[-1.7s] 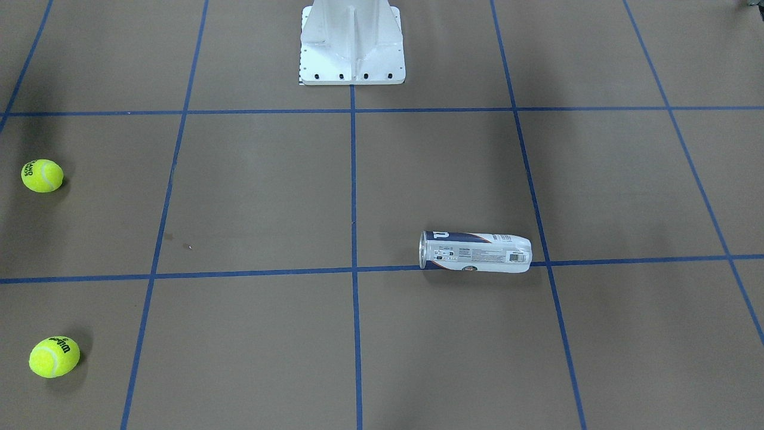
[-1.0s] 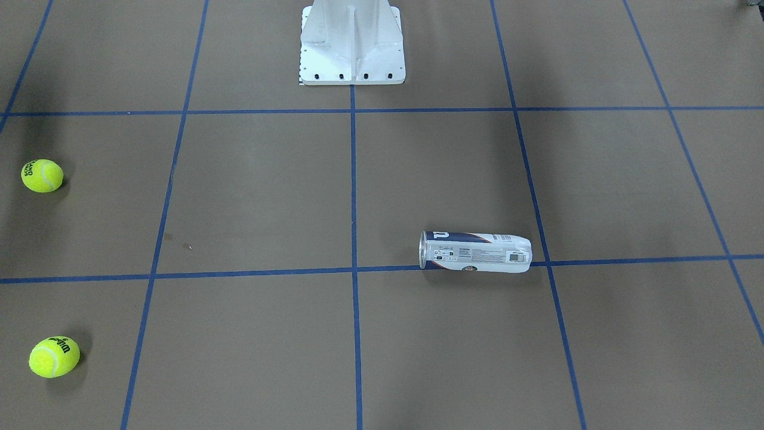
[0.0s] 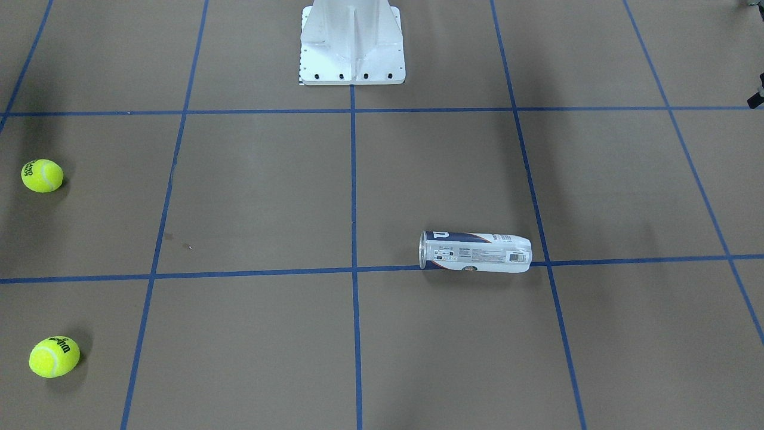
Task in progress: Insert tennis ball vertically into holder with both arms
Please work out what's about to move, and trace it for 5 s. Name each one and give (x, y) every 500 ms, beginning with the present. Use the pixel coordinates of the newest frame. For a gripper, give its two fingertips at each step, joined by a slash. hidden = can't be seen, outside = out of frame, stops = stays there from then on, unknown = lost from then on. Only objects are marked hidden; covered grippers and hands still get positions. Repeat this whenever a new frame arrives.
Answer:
robot's left gripper: outside/(749, 108) (731, 157)/(692, 132) (691, 174)/(655, 143) (592, 186)/(568, 153) (496, 204)/(479, 170) (452, 228)/(438, 193) (439, 252)/(430, 215) (435, 254)/(430, 218) (435, 259)/(431, 224) (432, 263)/(428, 229) (429, 265)/(426, 231)

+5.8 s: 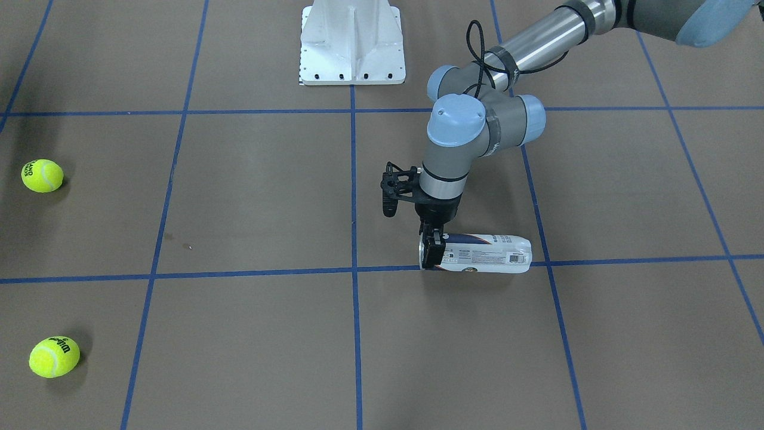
white tennis ball can: (475, 252) (457, 250) (435, 245) (407, 232) (384, 217) (362, 203) (349, 193) (345, 188) stops
robot's left gripper: (427, 266)/(425, 236) (414, 263)/(412, 236) (394, 252)/(382, 224) (393, 236)/(363, 209) (391, 224)/(356, 195) (374, 205)/(341, 176) (363, 187)/(332, 157) (358, 183)/(329, 153) stops
robot's right gripper: outside outside outside outside outside outside (8, 181)/outside (28, 176)/outside (49, 161)/(1, 172) (55, 158)/(9, 170) (59, 163)/(13, 174)

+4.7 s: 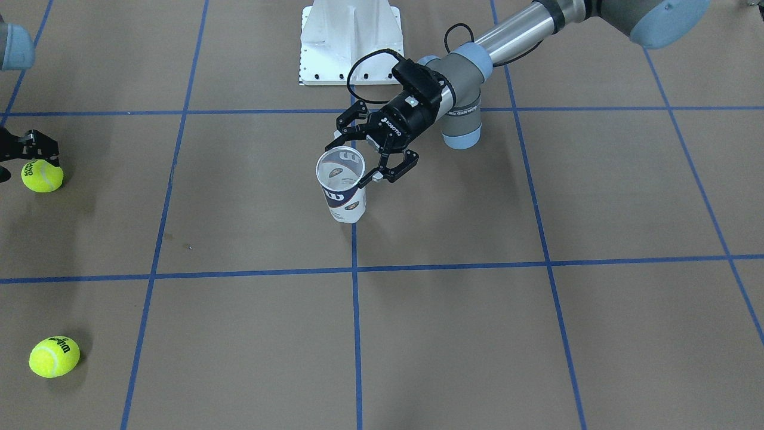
yellow tennis ball: (42, 176) (42, 176) (44, 176) (46, 176) (48, 177) (52, 178) (67, 183) (86, 187) (152, 177) (216, 166) (264, 149)
robot's left gripper: (357, 183)/(328, 154) (356, 182)/(328, 153) (356, 184)/(328, 155) (356, 176)/(329, 146) (366, 177)/(337, 148) (363, 174)/(334, 146) (359, 170)/(331, 142) (360, 168)/(332, 140) (361, 167)/(333, 139) stops
robot's right gripper: (57, 161)/(10, 172) (61, 165)/(15, 176) (65, 167)/(21, 178) (62, 170)/(31, 177) (64, 170)/(32, 178) (68, 172)/(36, 181) (75, 177)/(43, 185) (102, 182)/(71, 190) (156, 181)/(126, 188) (235, 162)/(206, 167) (291, 141)/(261, 145)

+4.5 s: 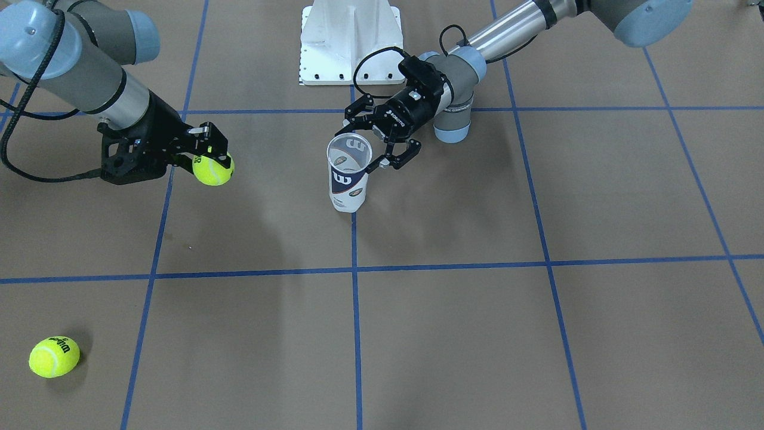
yellow tennis ball: (212, 167) (260, 150) (308, 133) (320, 134) (331, 136) (342, 138) (344, 143) (345, 152) (346, 170) (347, 187) (347, 191)
robot's right gripper: (230, 164)/(200, 169) (288, 142)/(258, 147) (328, 129)/(296, 134) (354, 132)/(322, 136) (358, 134)/(325, 138) (360, 135)/(327, 139) (364, 142)/(332, 145) (364, 142)/(325, 146) (367, 139)/(320, 144) (359, 134)/(312, 139) (342, 137)/(296, 142)

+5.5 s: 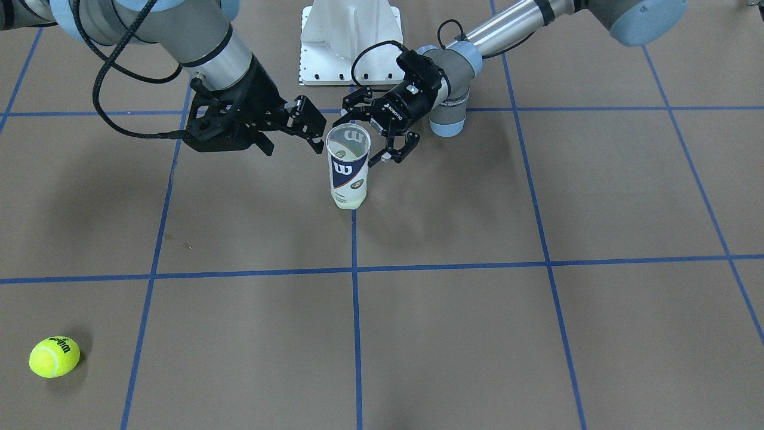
yellow tennis ball: (54, 357) (54, 357) (54, 357) (54, 357) (54, 357) (54, 357) (54, 358) (54, 358) (57, 358) (62, 355) (110, 304)
robot's right gripper: (320, 151)/(274, 152) (206, 218)/(158, 213) (111, 284)/(58, 276) (66, 345)/(12, 336) (72, 355)/(19, 347) (84, 349)/(32, 343) (82, 350)/(37, 345) (79, 351)/(43, 347) (80, 352)/(44, 348) (88, 350)/(51, 346) (134, 297)/(98, 291)

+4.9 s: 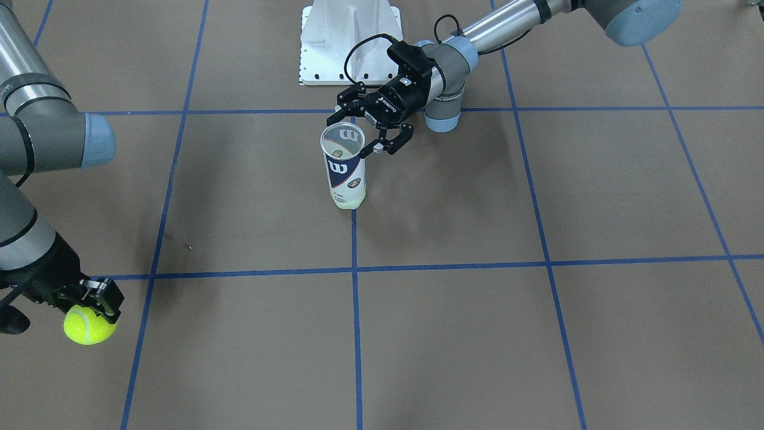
yellow tennis ball: (90, 322) (188, 237) (286, 151) (321, 126) (329, 127) (336, 143) (343, 159) stops
robot's left gripper: (360, 153)/(329, 125) (360, 153)/(329, 125) (359, 153)/(328, 124) (359, 152)/(328, 124) (359, 153)/(329, 124) (360, 153)/(329, 125) (361, 153)/(330, 125) (361, 153)/(330, 125) (365, 145)/(332, 115) (414, 110)/(375, 77) (531, 143)/(477, 123)
robot's right gripper: (118, 315)/(82, 311) (238, 189)/(204, 185) (326, 127)/(293, 126) (345, 119)/(313, 120) (350, 122)/(318, 122) (356, 124)/(324, 125) (361, 125)/(327, 126) (367, 121)/(321, 123) (354, 129)/(307, 130) (303, 161)/(257, 158) (220, 198)/(171, 196)

